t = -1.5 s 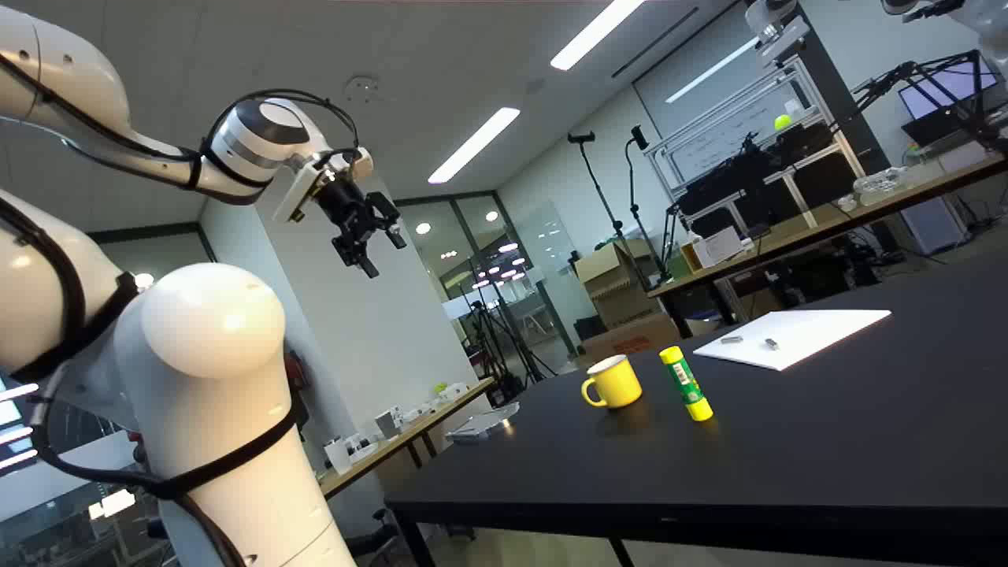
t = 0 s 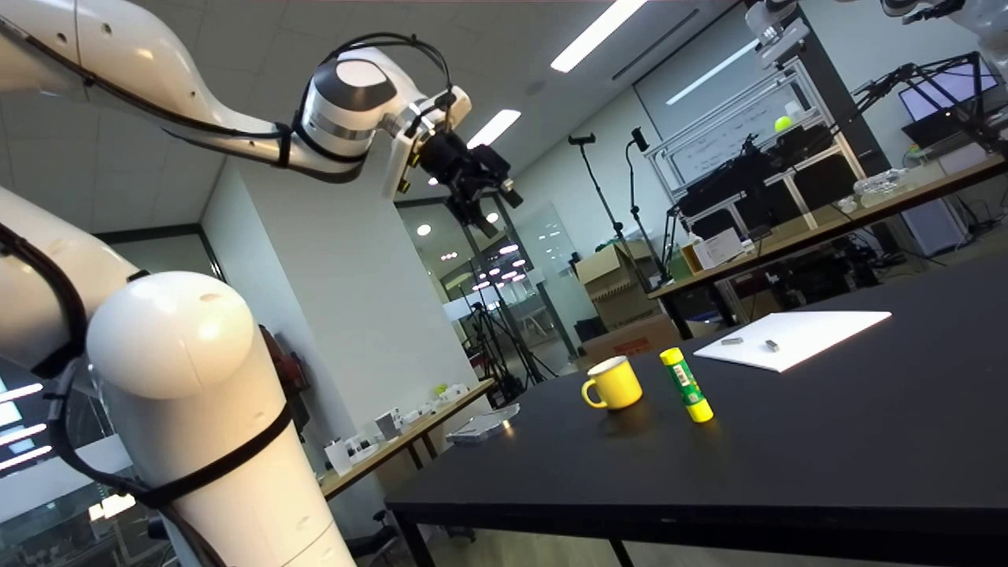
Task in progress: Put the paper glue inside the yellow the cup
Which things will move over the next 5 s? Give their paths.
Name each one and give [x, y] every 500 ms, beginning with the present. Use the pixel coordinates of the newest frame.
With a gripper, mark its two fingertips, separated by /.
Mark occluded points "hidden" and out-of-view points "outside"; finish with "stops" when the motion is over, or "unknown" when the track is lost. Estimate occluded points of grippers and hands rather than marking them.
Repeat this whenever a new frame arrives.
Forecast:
green and yellow glue stick: [685, 384] [685, 384] [685, 384] [685, 384] [685, 384] [685, 384] [685, 384] [685, 384] [682, 380] [679, 375] [650, 342]
gripper: [518, 203]/[495, 231] [592, 208]/[567, 230] [631, 228]/[603, 246] [633, 235]/[605, 251] [650, 270]/[620, 286] [675, 314]/[642, 324] [681, 340]/[646, 346] [688, 352]/[652, 358] [685, 367]/[662, 371] [673, 364]/[661, 367] [646, 333]/[634, 336]

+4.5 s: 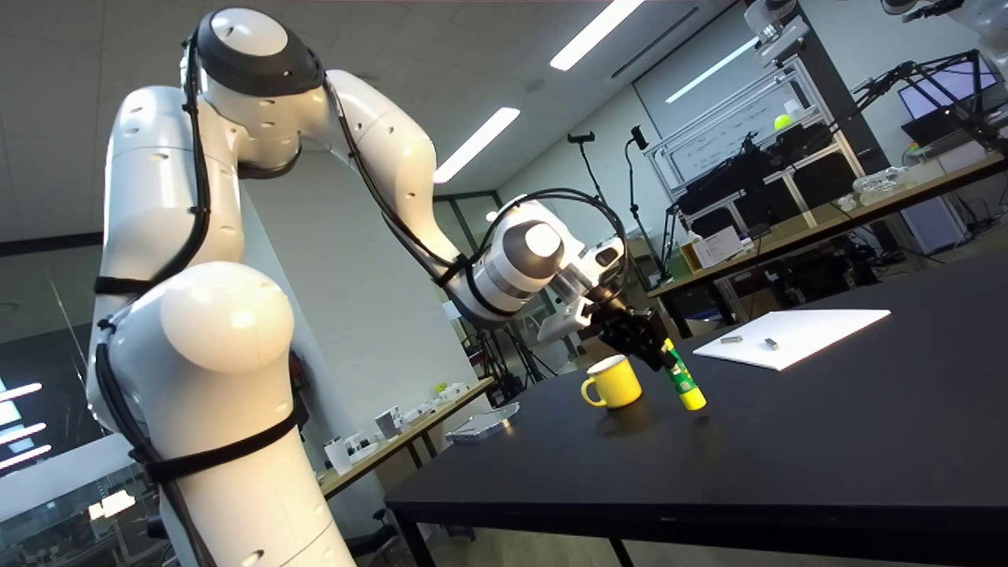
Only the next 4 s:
green and yellow glue stick: [679, 375] [646, 339] [598, 313] [574, 319] [584, 325] [593, 333] [599, 352] [607, 367] [611, 372]
gripper: [672, 363]/[660, 365] [642, 330]/[631, 333] [590, 302]/[579, 305] [569, 313]/[559, 316] [570, 314]/[560, 317] [591, 324]/[581, 327] [592, 342]/[583, 345] [603, 354]/[588, 358] [601, 328]/[573, 337]

